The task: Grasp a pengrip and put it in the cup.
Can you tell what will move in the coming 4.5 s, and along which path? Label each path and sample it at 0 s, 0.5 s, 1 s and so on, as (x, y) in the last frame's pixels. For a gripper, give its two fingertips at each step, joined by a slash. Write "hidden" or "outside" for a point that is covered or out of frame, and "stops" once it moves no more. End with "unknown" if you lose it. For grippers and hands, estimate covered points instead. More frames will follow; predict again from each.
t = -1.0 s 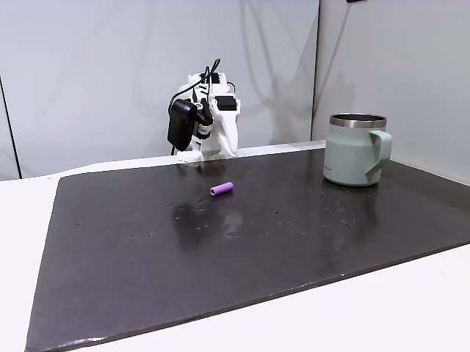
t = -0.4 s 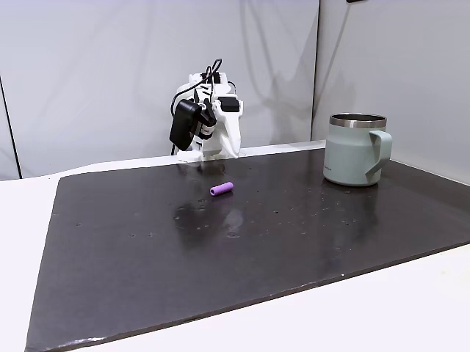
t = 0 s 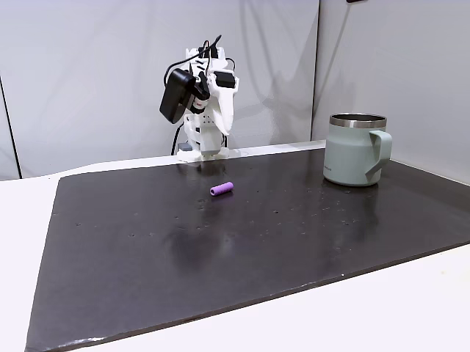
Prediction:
purple pen grip: (222, 188) (222, 188) (222, 188) (222, 188) (218, 187) (230, 162) (264, 122) (317, 81) (345, 94) hidden
white robot gripper: (228, 133)/(225, 135) (225, 138)/(214, 143) (224, 172)/(209, 169) (222, 194)/(207, 188) (219, 193)/(210, 188) (231, 166)/(226, 163) (265, 125)/(261, 123) (319, 81)/(314, 81) (349, 94)/(342, 96) (369, 93)/(348, 101)

